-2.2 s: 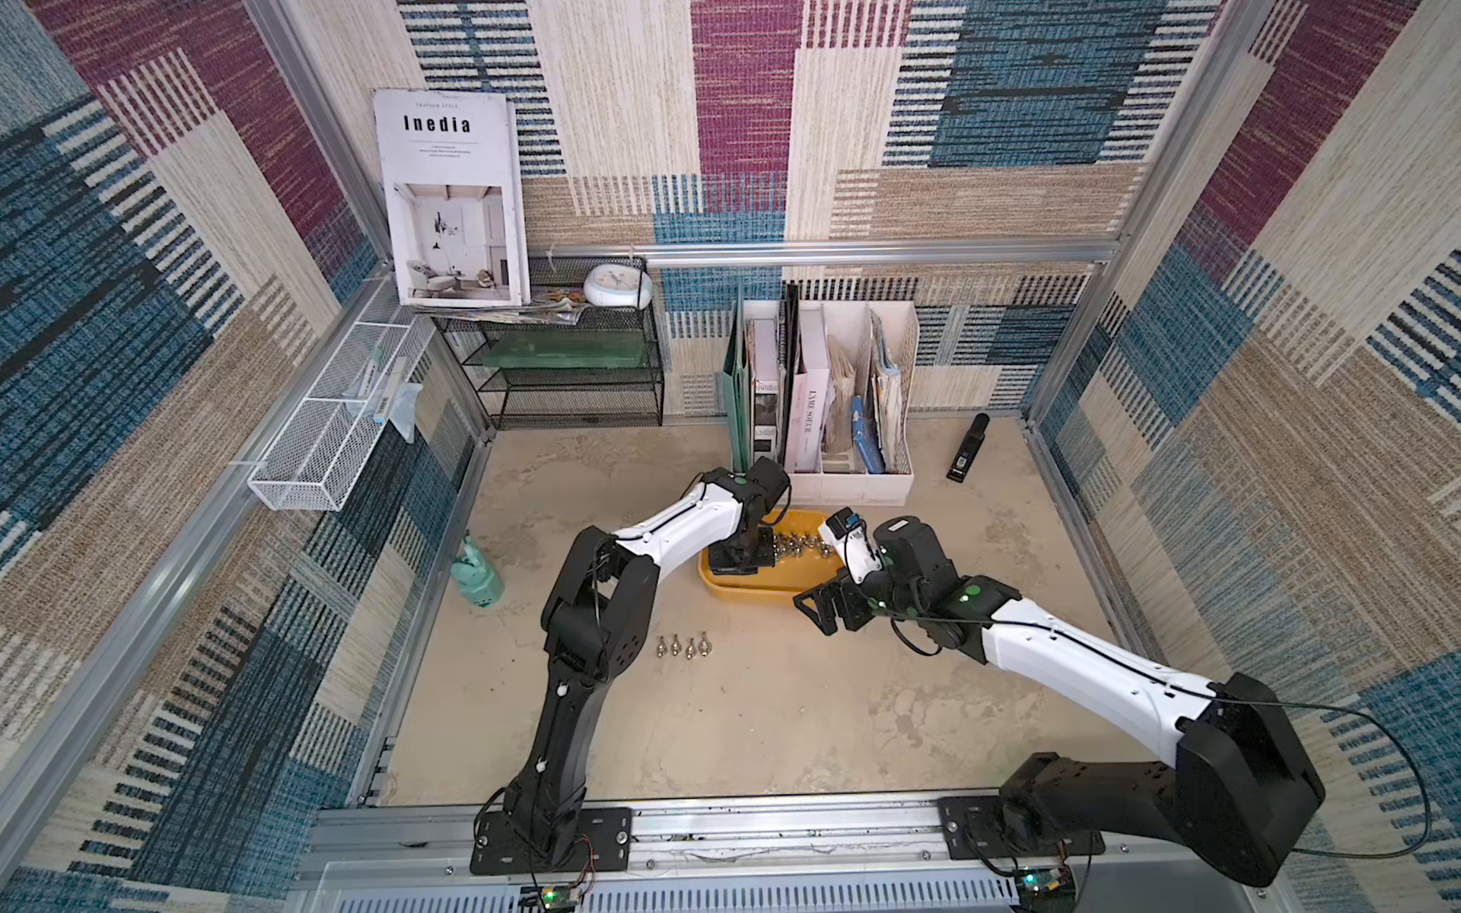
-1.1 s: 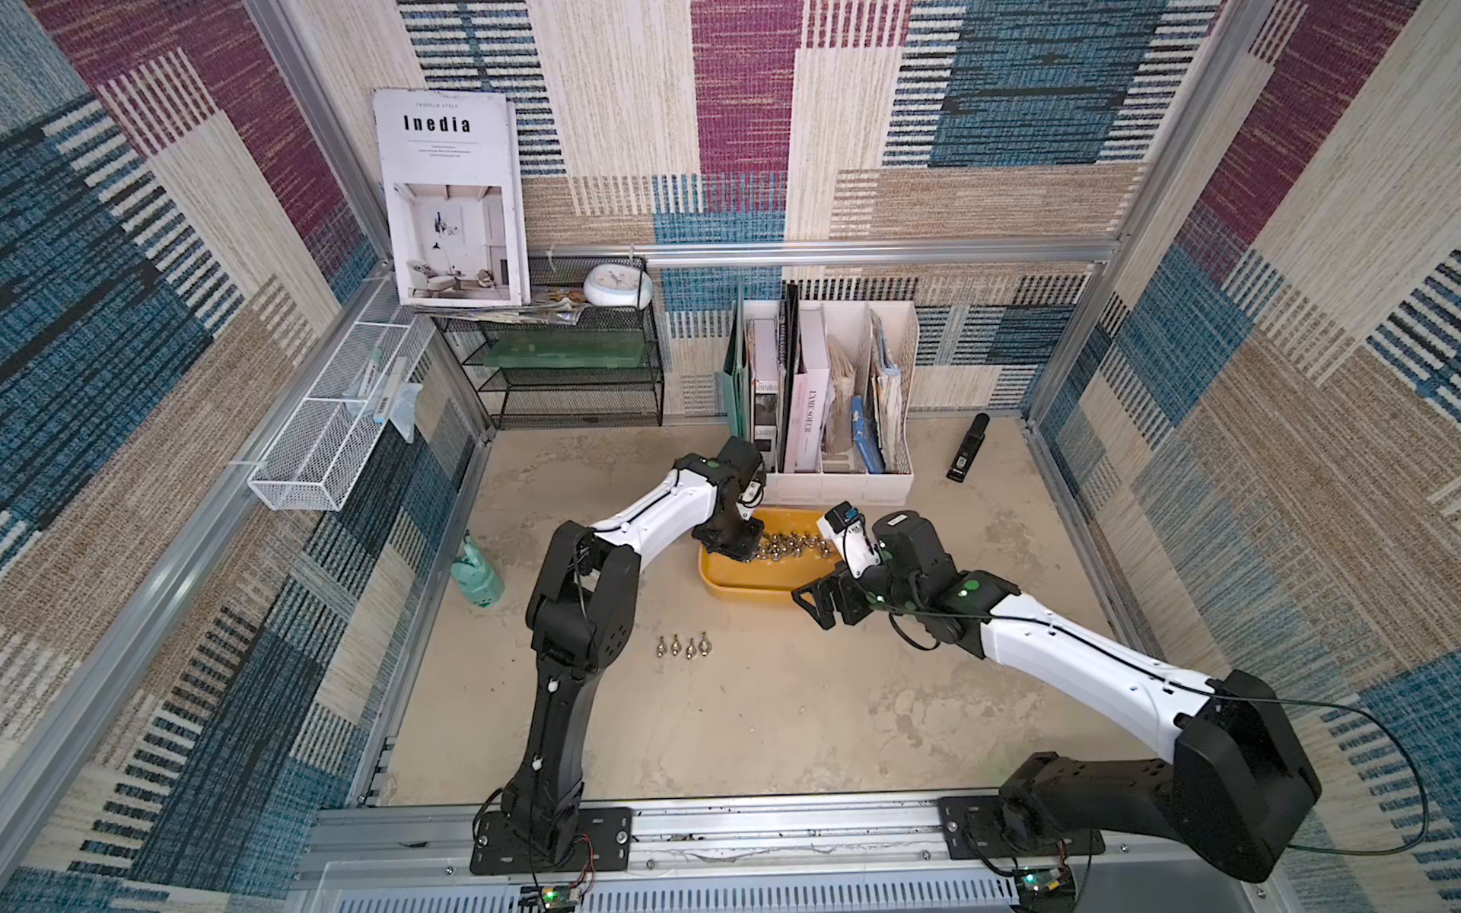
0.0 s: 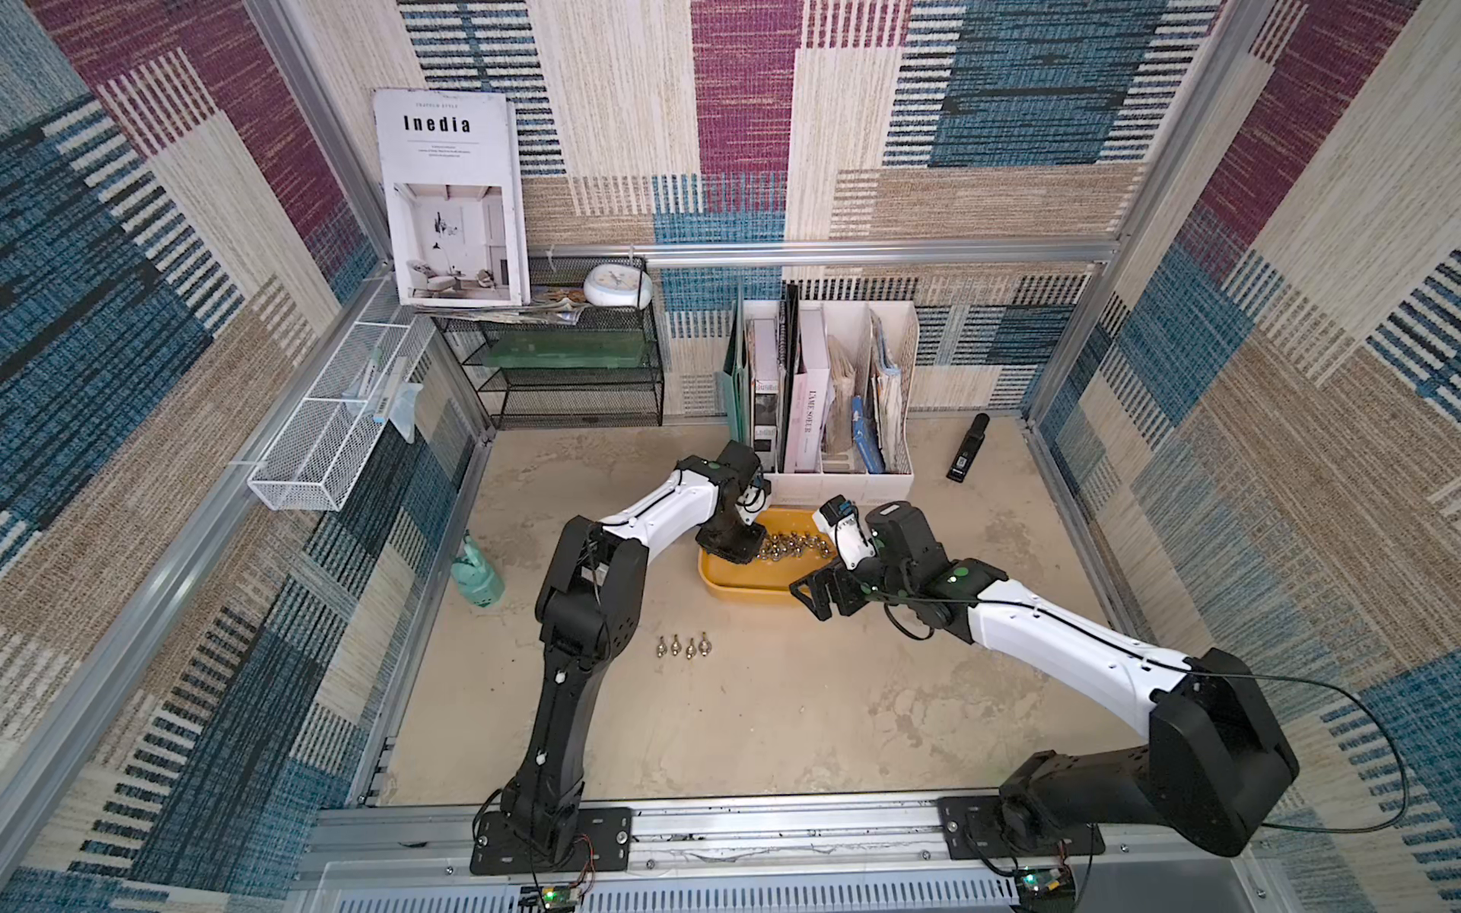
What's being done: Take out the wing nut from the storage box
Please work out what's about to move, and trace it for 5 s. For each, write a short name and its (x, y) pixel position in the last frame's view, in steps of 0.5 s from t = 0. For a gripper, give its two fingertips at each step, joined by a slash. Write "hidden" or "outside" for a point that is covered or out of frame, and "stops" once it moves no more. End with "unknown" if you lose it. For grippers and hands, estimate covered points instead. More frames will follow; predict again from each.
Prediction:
robot's left gripper: (746, 560)/(749, 562) (739, 555)/(743, 556) (738, 546)/(749, 546) (736, 552)/(746, 552) (740, 559)/(750, 560) (744, 549)/(755, 552) (748, 552)/(759, 555) (745, 552)/(750, 554) (738, 558)/(743, 557) (722, 606)/(727, 606) (732, 637)/(737, 638)
robot's right gripper: (792, 588)/(834, 562) (790, 589)/(832, 564) (790, 589)/(831, 564) (789, 587)/(831, 561) (789, 588)/(830, 563) (790, 589)/(831, 564) (790, 588)/(831, 563) (789, 587)/(830, 562) (782, 584)/(821, 559) (792, 600)/(830, 575) (812, 622)/(851, 598)

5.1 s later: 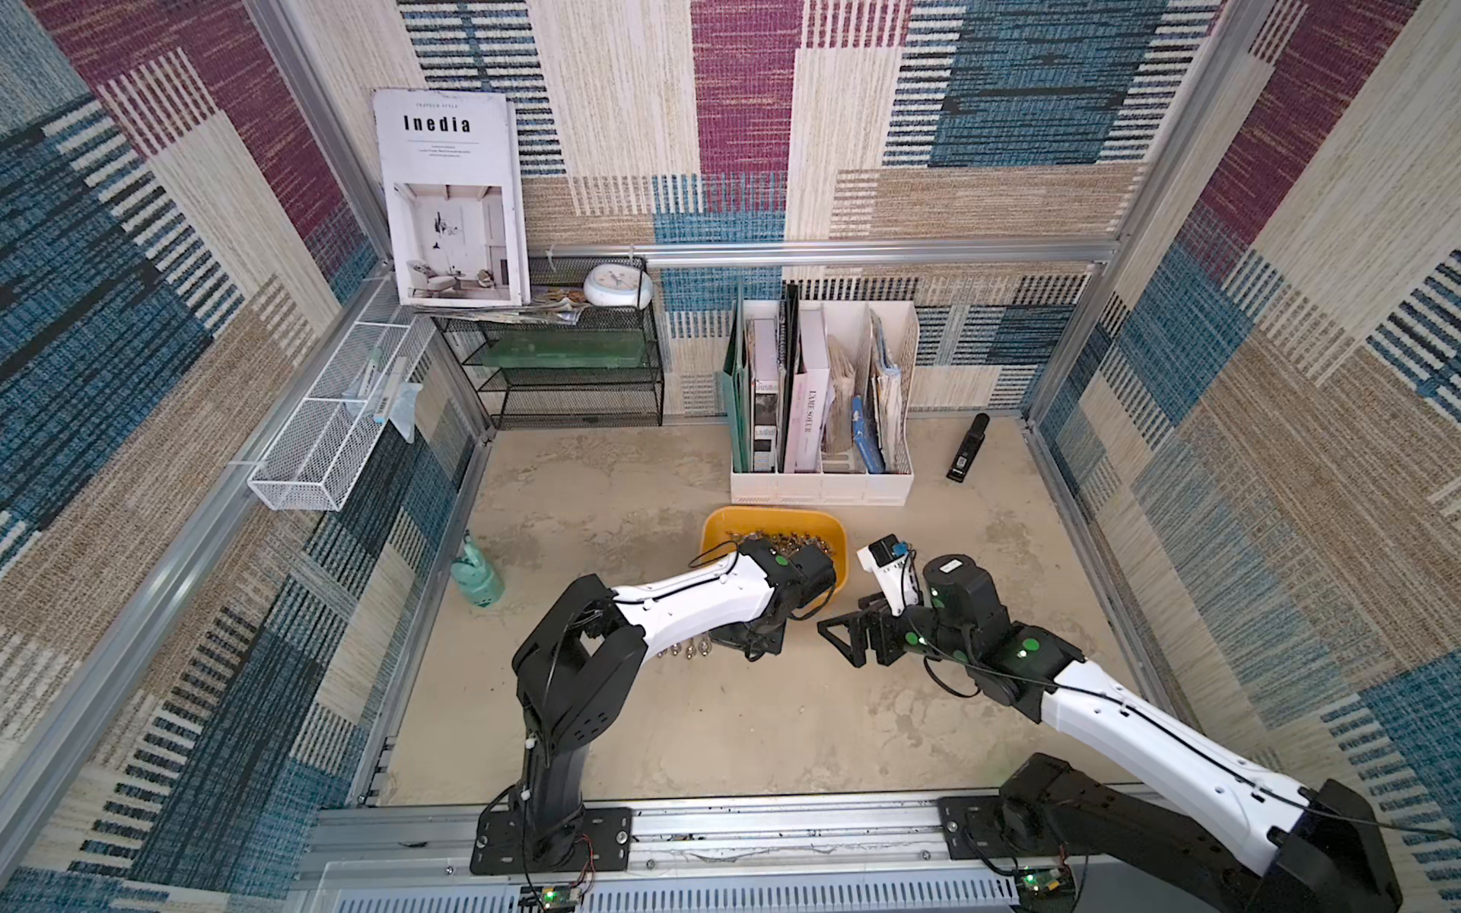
robot's left gripper: (732, 638)/(737, 640) (727, 648)/(732, 650) (723, 641)/(728, 643) (723, 647)/(734, 653) (738, 622)/(760, 630) (679, 570)/(734, 575) (607, 565)/(670, 554) (599, 590)/(661, 574) stops
robot's right gripper: (819, 627)/(858, 604) (838, 635)/(880, 618) (836, 635)/(879, 619) (837, 633)/(880, 617) (834, 627)/(878, 611) (800, 642)/(843, 624) (740, 645)/(762, 641) (724, 645)/(738, 645) (726, 633)/(740, 634) stops

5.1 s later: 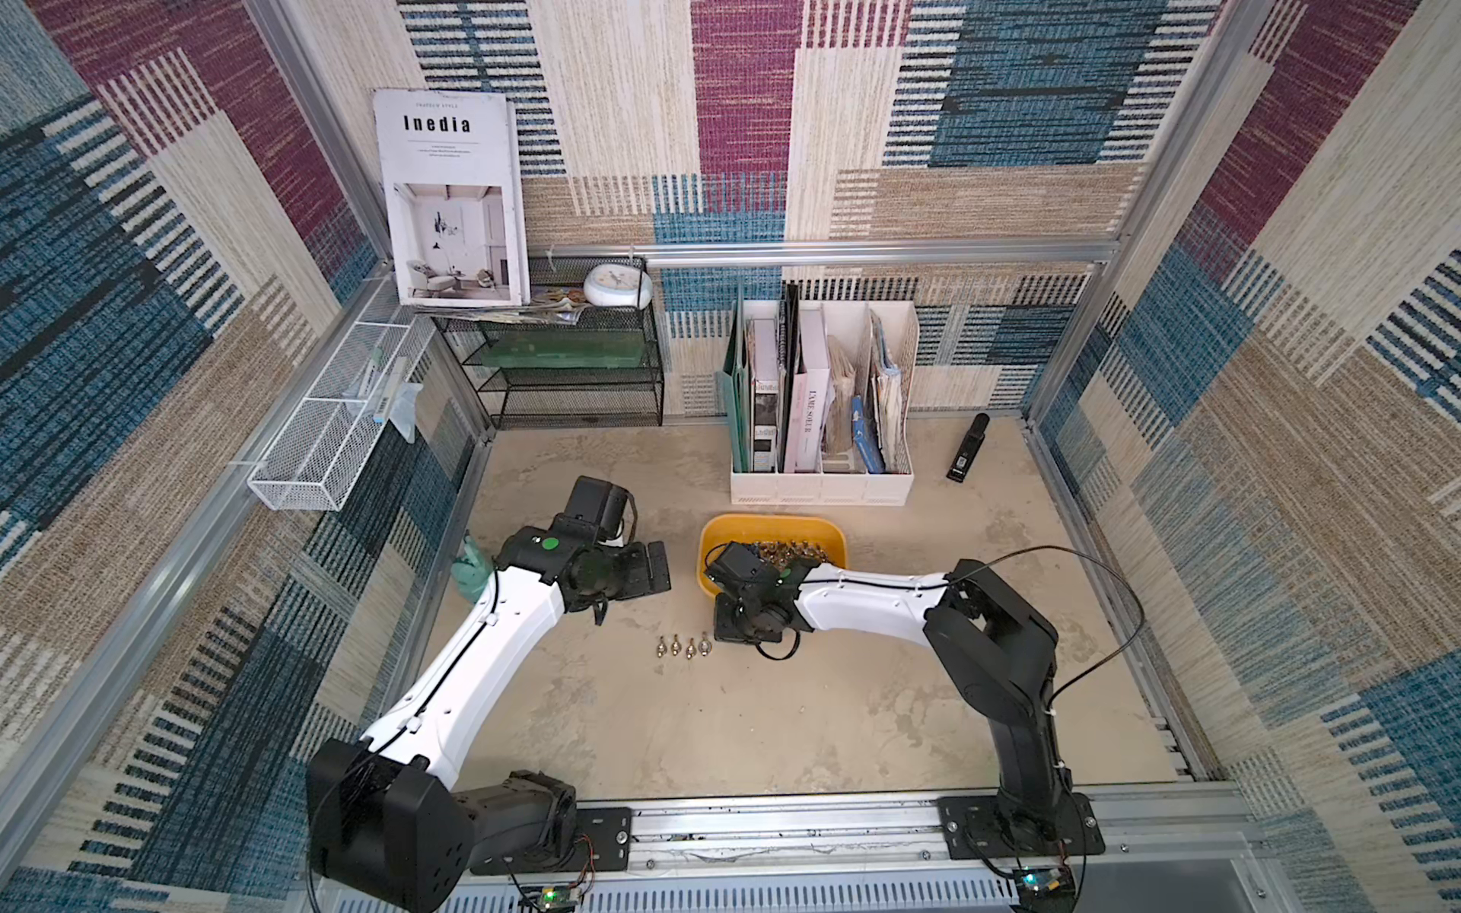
robot's right gripper: (728, 628)/(732, 629) (725, 635)/(729, 635) (714, 651)/(718, 651) (718, 650)/(723, 651) (723, 649)/(733, 651) (730, 644)/(742, 646) (720, 645)/(738, 636) (708, 656)/(723, 641) (703, 680)/(717, 666) (704, 656)/(722, 639) (699, 672)/(717, 654)

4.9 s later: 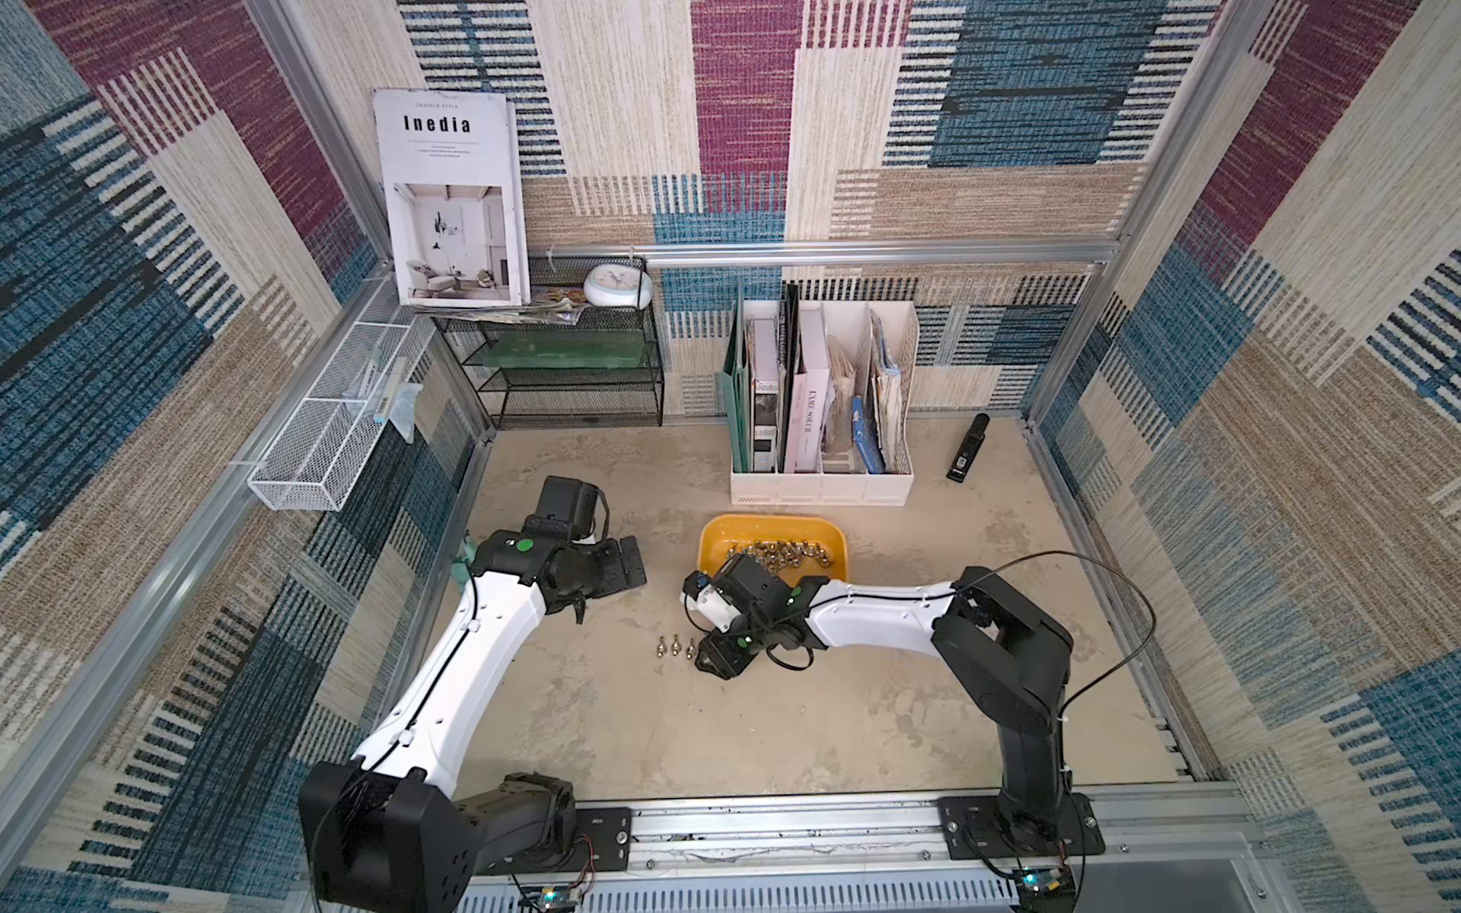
robot's left gripper: (577, 589)/(638, 569) (577, 589)/(638, 569) (577, 589)/(638, 569) (577, 589)/(638, 569) (577, 590)/(638, 569) (579, 590)/(640, 570) (580, 589)/(641, 569) (580, 589)/(641, 568) (583, 585)/(643, 564) (605, 570)/(659, 547) (694, 557)/(723, 551)
robot's right gripper: (697, 667)/(716, 648) (694, 681)/(711, 665) (698, 665)/(711, 654) (701, 669)/(707, 664) (715, 665)/(718, 663) (720, 654)/(723, 653) (724, 650)/(730, 649) (729, 643)/(737, 642) (736, 619)/(750, 616) (760, 580)/(811, 567) (812, 545)/(862, 538)

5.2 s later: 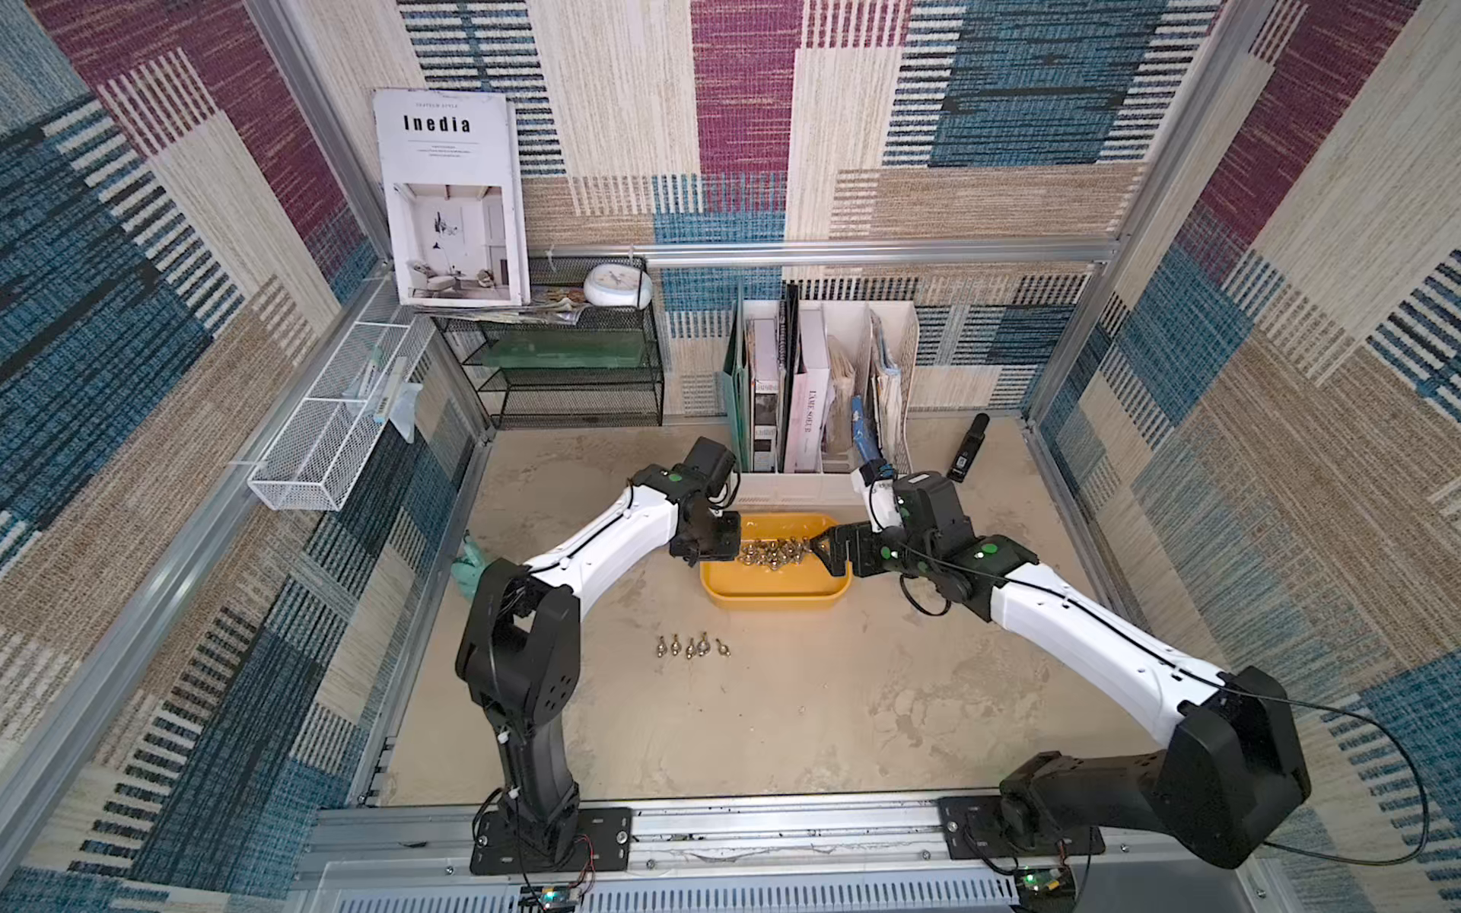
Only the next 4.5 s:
metal wing nut: (740, 550) hidden hidden hidden hidden hidden hidden hidden hidden (740, 655)
robot's left gripper: (713, 553)/(733, 552) (719, 552)/(736, 555) (722, 557)/(734, 559) (723, 555)/(734, 557) (726, 554)/(731, 555) (724, 558)/(729, 559) (732, 611)/(737, 612) (740, 649)/(745, 650) stops
robot's right gripper: (811, 544)/(860, 535) (794, 557)/(834, 544) (793, 559)/(832, 545) (793, 558)/(833, 545) (794, 558)/(833, 544) (791, 570)/(827, 555) (801, 606)/(831, 588) (812, 622)/(843, 603) stops

